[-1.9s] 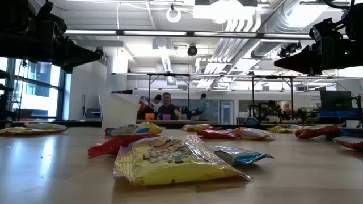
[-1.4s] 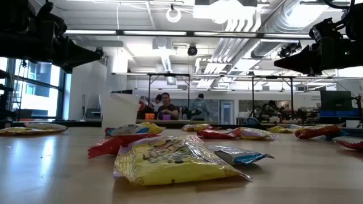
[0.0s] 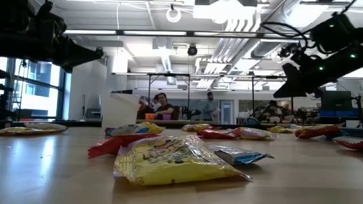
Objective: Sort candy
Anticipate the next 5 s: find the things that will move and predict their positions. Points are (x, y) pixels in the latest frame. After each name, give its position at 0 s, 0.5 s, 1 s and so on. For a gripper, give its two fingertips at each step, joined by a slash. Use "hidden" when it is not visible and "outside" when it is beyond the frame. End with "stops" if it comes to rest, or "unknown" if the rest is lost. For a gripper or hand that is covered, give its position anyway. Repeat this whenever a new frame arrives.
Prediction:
small yellow candy packet: (281, 130) (281, 130) (281, 130) (279, 116) (304, 74) (349, 41) hidden hidden hidden hidden hidden
robot's left gripper: (100, 56)/(100, 56) (100, 54)/(100, 54) (100, 58)/(100, 58) (100, 58)/(100, 58) (100, 58)/(100, 58) (100, 56)/(100, 56) (100, 57)/(100, 57) (100, 58)/(100, 58) (100, 58)/(100, 58) (101, 70)/(101, 70) (102, 80)/(102, 80)
robot's right gripper: (274, 97)/(274, 97) (270, 115)/(275, 115) (280, 131)/(284, 129) (280, 119)/(280, 118) (293, 76)/(293, 76) outside outside outside outside (286, 44)/(286, 44) (216, 85)/(216, 85)

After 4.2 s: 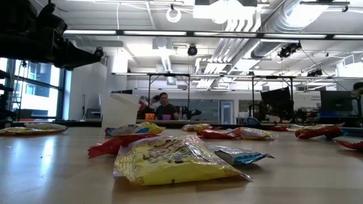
red candy bar packet: (210, 129) (210, 129) (210, 129) (210, 129) (210, 129) (208, 129) (201, 125) (183, 105) (151, 83) (133, 64) (136, 58)
yellow and pink candy packet: (196, 127) (196, 127) (196, 127) (196, 127) (196, 127) (193, 127) (191, 127) (183, 129) stops
robot's left gripper: (100, 60)/(100, 60) (102, 76)/(102, 76) (101, 80)/(101, 80) (101, 81)/(101, 81) (102, 80)/(102, 80) (102, 80)/(102, 80) (102, 80)/(102, 80) (104, 76)/(104, 74) (109, 78)/(110, 71) (117, 72)/(116, 63) (125, 65)/(122, 54)
robot's right gripper: outside (229, 55)/(229, 55) (217, 101)/(218, 101) (209, 115)/(216, 116) (214, 129)/(220, 128) (216, 132)/(216, 131) (211, 123)/(211, 123) (195, 100)/(195, 100) (166, 79)/(166, 79) (151, 61)/(151, 61) (150, 59)/(150, 59)

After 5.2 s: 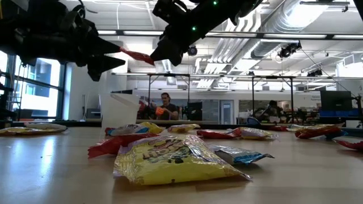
red candy bar packet: (137, 56) (134, 61) (133, 60) (134, 63) (132, 67) (128, 69) (122, 86) (117, 97) hidden hidden hidden
robot's left gripper: (125, 62)/(121, 51) (125, 59)/(121, 48) (131, 55)/(129, 48) (133, 57)/(133, 56) (137, 66)/(137, 66) (126, 58)/(126, 58) (123, 88)/(123, 88) (121, 94)/(122, 95) (116, 68)/(116, 68) (79, 98)/(78, 99) (65, 117)/(61, 119)
robot's right gripper: (150, 59)/(150, 59) (150, 58)/(150, 58) (146, 54)/(146, 54) (148, 54)/(148, 54) (163, 54)/(166, 50) (192, 91)/(192, 91) (197, 87)/(197, 87) (195, 87)/(195, 87) stops

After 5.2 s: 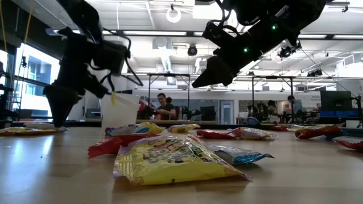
pale yellow candy packet: (46, 127) (48, 122) (59, 93) (11, 53) hidden hidden hidden hidden hidden hidden hidden
robot's left gripper: (61, 122)/(57, 126) (58, 126)/(55, 129) (86, 87)/(86, 87) outside outside outside outside outside (92, 63)/(90, 60) (102, 81)/(104, 80) (103, 93)/(106, 93)

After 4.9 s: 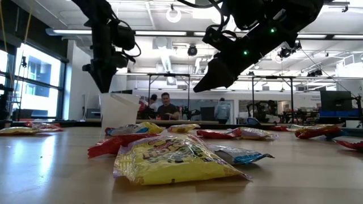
red candy packet: (218, 134) (218, 134) (218, 134) (218, 134) (218, 134) (219, 134) (215, 133) (200, 125) (174, 101) (171, 93) (169, 93)
robot's left gripper: (103, 92)/(105, 92) (108, 92)/(109, 92) (111, 92)/(111, 92) (109, 92)/(109, 92) (110, 93)/(110, 93) (136, 80)/(136, 80) (139, 79)/(139, 79) (142, 86)/(142, 86) (152, 92)/(152, 89) (158, 92)/(158, 87) (161, 89)/(162, 84)
robot's right gripper: (194, 91)/(194, 91) (197, 103)/(197, 103) (203, 102)/(203, 102) (205, 100)/(206, 101) (209, 109)/(212, 110) (213, 123)/(213, 124) (213, 136)/(213, 136) (193, 121)/(193, 121) (172, 92)/(172, 92) (171, 88)/(171, 88) (168, 85)/(168, 85)

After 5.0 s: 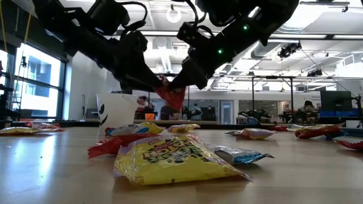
red candy packet: (170, 93) (162, 90) (149, 84) (127, 64) (118, 87) hidden hidden hidden hidden hidden hidden
bright yellow candy packet: (150, 128) (150, 128) (150, 128) (150, 128) (150, 128) (150, 128) (150, 128) (150, 128) (150, 128) (152, 123) (163, 91)
robot's left gripper: (160, 90)/(162, 85) (161, 89)/(161, 88) (146, 81)/(146, 81) (123, 60)/(123, 60) (116, 86)/(116, 86) (118, 90)/(118, 90) (125, 71)/(126, 71) (133, 35)/(134, 33) (131, 26)/(129, 22) (126, 23)/(124, 19) (124, 21)/(121, 17)
robot's right gripper: (169, 86)/(169, 86) (166, 82)/(167, 82) (175, 73)/(180, 68) (182, 78)/(182, 78) (181, 80)/(181, 80) (178, 88)/(178, 88) (171, 105)/(173, 104) (159, 115)/(167, 114) (147, 127)/(156, 125) (154, 129)/(155, 129) (170, 90)/(170, 90)

